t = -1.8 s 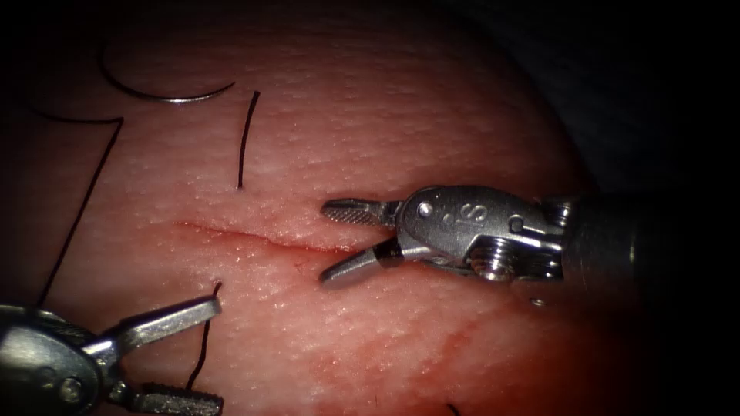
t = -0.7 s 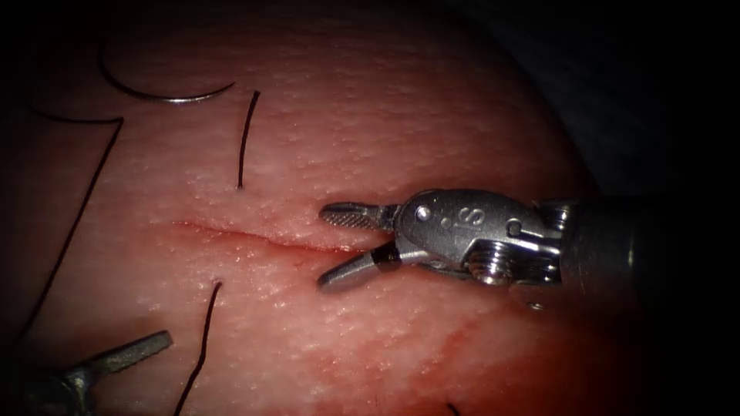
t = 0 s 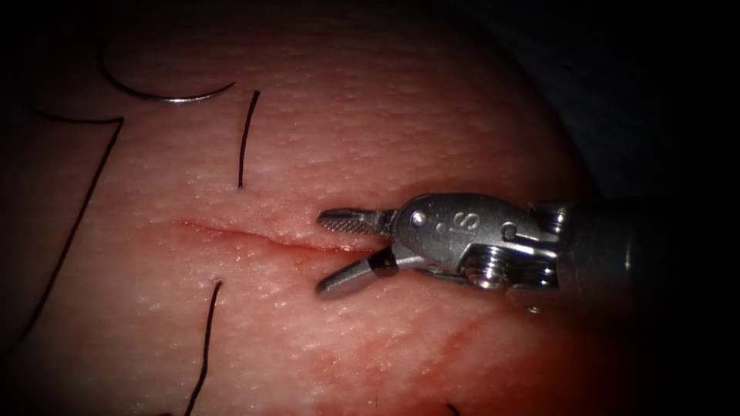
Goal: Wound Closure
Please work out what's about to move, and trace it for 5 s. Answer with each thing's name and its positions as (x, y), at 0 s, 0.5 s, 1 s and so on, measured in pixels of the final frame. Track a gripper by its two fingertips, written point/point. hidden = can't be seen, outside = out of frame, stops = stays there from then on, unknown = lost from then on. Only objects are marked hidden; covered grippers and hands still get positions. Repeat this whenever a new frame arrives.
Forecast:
black suture thread: (209, 317) (216, 318) (183, 315) (186, 282) (197, 271) (202, 271) (180, 265) (199, 271) (222, 278) stops
left gripper: outside outside (175, 329)/(177, 344) (183, 286)/(186, 301) (197, 270)/(201, 283) (211, 270)/(214, 282) (203, 250)/(223, 297) (168, 254)/(217, 362) (166, 322)/(215, 409) (157, 373)/(198, 414) (146, 391)/(172, 414)
right gripper: (318, 218)/(318, 290) (310, 228)/(309, 299) (305, 230)/(304, 303) (265, 218)/(267, 295) (233, 213)/(237, 293) (220, 227)/(223, 268) (227, 231)/(228, 245) (253, 200)/(254, 213) (271, 181)/(273, 192) (276, 181)/(278, 192) (277, 182)/(279, 193)

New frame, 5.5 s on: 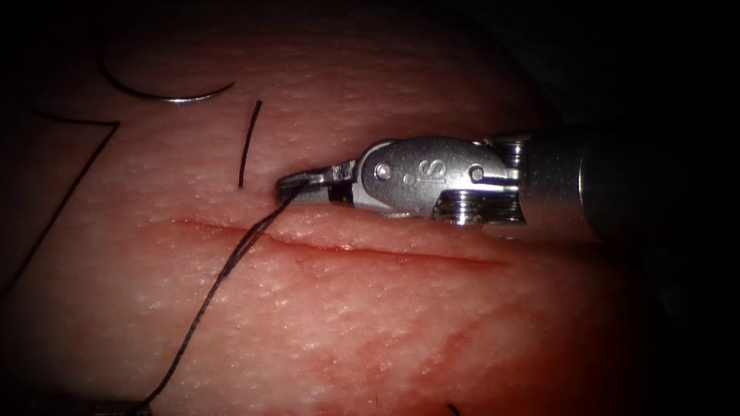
black suture thread: (220, 280) (158, 226) (142, 191) (156, 203) (170, 216) (182, 226) (183, 227) (185, 230) (180, 218) (180, 206) (180, 196)
left gripper: (148, 408)/(151, 414) (91, 300)/(96, 317) (68, 245)/(73, 258) (106, 242)/(111, 258) (143, 239)/(148, 258) (158, 245)/(163, 263) (108, 212)/(162, 341) (76, 218)/(136, 363) (106, 265)/(122, 309) (97, 263)/(102, 283) (80, 250)/(84, 270)
right gripper: (276, 183)/(279, 194) (279, 200)/(280, 216) (289, 202)/(302, 266) (299, 169)/(306, 243) (308, 135)/(310, 220) (295, 158)/(294, 190) (315, 150)/(314, 167) (328, 147)/(327, 165) (326, 143)/(326, 186) (364, 126)/(365, 195) (402, 110)/(406, 199)

